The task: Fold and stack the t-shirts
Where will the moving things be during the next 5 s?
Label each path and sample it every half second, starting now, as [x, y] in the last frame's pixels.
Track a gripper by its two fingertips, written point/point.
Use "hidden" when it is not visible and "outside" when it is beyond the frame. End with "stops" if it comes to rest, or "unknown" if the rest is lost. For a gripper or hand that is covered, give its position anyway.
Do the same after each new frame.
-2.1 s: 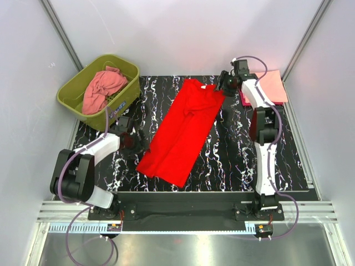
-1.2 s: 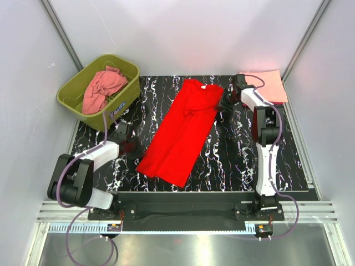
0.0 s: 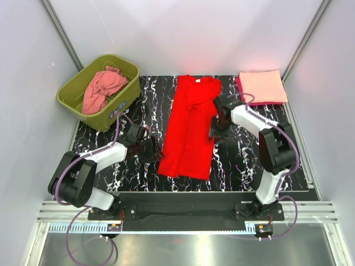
left gripper: [158, 162]/[165, 157] [159, 162]/[165, 158] [161, 163]/[166, 160] [163, 163]/[166, 161] [164, 166]/[167, 164] [164, 167]/[168, 165] [165, 167]/[168, 165] [164, 168]/[169, 165] stops
right gripper: [209, 140]/[217, 142] [200, 161]/[210, 163] [204, 167]/[210, 170] [206, 171]/[211, 175] [209, 170]/[215, 173] [209, 173]/[215, 175] [210, 174]/[216, 177] [210, 172]/[217, 172] [190, 167]/[199, 168] [186, 172]/[193, 173] [185, 177]/[191, 178]

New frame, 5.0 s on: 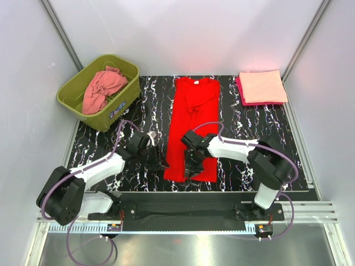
left gripper: [164, 170]/[170, 166] [165, 170]/[171, 167] [165, 171]/[172, 168] [165, 171]/[171, 168] [164, 171]/[170, 168] [162, 171]/[169, 168] [167, 169]/[175, 166] [169, 171]/[176, 168] [168, 170]/[176, 167] [168, 172]/[177, 168] [167, 177]/[176, 173]
right gripper: [185, 177]/[191, 178] [185, 177]/[190, 179] [184, 177]/[189, 179] [184, 177]/[189, 179] [187, 178]/[191, 179] [190, 178]/[193, 180] [192, 178]/[196, 179] [190, 180]/[194, 181] [188, 179]/[193, 181] [190, 179]/[195, 179] [197, 177]/[203, 178]

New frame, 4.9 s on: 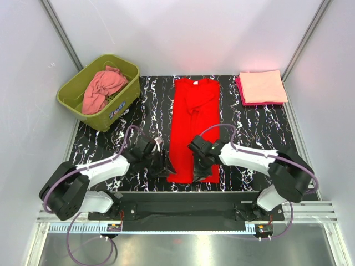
red t-shirt: [195, 131] [195, 131] [195, 131] [195, 131] [195, 131] [195, 131] [195, 132] [195, 127] [195, 119] [196, 113] [196, 111]
left gripper: [168, 177]/[177, 173] [166, 178]/[174, 176] [167, 179]/[173, 176] [167, 179]/[171, 177] [167, 179]/[170, 177] [168, 179]/[171, 178] [170, 181]/[172, 179] [172, 166]/[174, 165] [173, 142]/[175, 141] [172, 123]/[174, 122] [175, 112]/[177, 111]
right gripper: [193, 181]/[199, 180] [212, 163]/[220, 168] [214, 172]/[219, 176] [217, 178]/[219, 180] [217, 177]/[219, 179] [217, 178]/[219, 180] [217, 177]/[219, 179] [215, 161]/[217, 162] [213, 138]/[216, 139] [215, 120]/[217, 121] [215, 111]/[217, 112]

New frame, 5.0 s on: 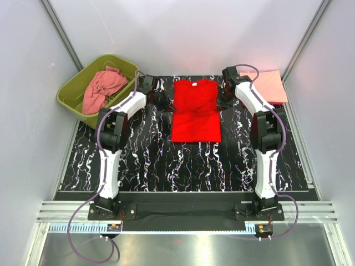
red t-shirt: [196, 111] [196, 109] [196, 109] [196, 109] [193, 112] [194, 113] [195, 114] [196, 114] [197, 115] [197, 116] [198, 119]
left gripper: [175, 111]/[177, 110] [175, 109]/[177, 108] [166, 105]/[171, 102] [172, 126]/[181, 123] [168, 134]/[177, 131] [169, 138]/[177, 136] [170, 143]/[177, 141] [174, 143]/[182, 141] [176, 144]/[181, 143] [175, 146]/[179, 145] [174, 147]/[178, 146]
right gripper: [215, 110]/[217, 111] [215, 108]/[217, 109] [218, 103]/[222, 106] [216, 123]/[221, 126] [217, 134]/[220, 138] [213, 138]/[218, 140] [208, 142]/[215, 143] [211, 140]/[219, 139] [216, 140]/[222, 141] [218, 145]/[223, 146] [219, 148]/[223, 150]

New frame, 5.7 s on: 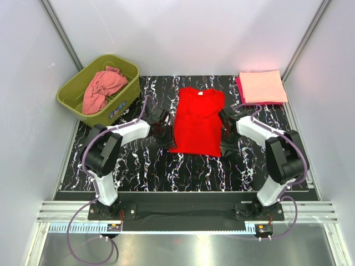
red t-shirt: [198, 122] [197, 123] [196, 124] [191, 130] [191, 132] [191, 132] [191, 132] [191, 133] [191, 134] [191, 137] [190, 129]
left gripper: [172, 149]/[176, 147] [168, 149]/[176, 146] [167, 153]/[173, 151] [164, 164]/[167, 163] [164, 167]/[171, 162] [165, 166]/[169, 163] [165, 166]/[170, 163] [166, 167]/[170, 163] [168, 171]/[171, 168] [167, 172]/[169, 170] [166, 153]/[168, 151]
right gripper: [220, 153]/[223, 156] [219, 146]/[221, 151] [216, 156]/[219, 159] [211, 159]/[219, 162] [210, 162]/[219, 167] [211, 164]/[217, 167] [213, 165]/[217, 167] [215, 166]/[217, 167] [215, 165]/[218, 167] [217, 163]/[220, 165] [218, 146]/[220, 148]

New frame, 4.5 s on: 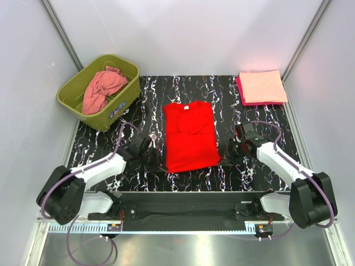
red t-shirt: [191, 137] [190, 128] [191, 122] [188, 114] [186, 112] [185, 111] [185, 111] [185, 111] [185, 112] [187, 115] [188, 122]
left gripper: [166, 172]/[169, 170] [166, 152]/[168, 150] [165, 116]/[168, 114] [163, 103]/[165, 101] [162, 96]/[165, 93] [162, 92]/[167, 87] [160, 118]/[168, 115] [161, 128]/[170, 124] [162, 129]/[170, 125] [164, 131]/[168, 128] [163, 135]/[169, 132]
right gripper: [217, 163]/[220, 165] [218, 145]/[220, 146] [214, 110]/[216, 111] [205, 97]/[208, 98] [203, 95]/[207, 98] [204, 98]/[212, 101] [205, 112]/[212, 115] [206, 120]/[212, 123] [206, 122]/[211, 124] [208, 126]/[212, 128] [210, 133]/[214, 136]

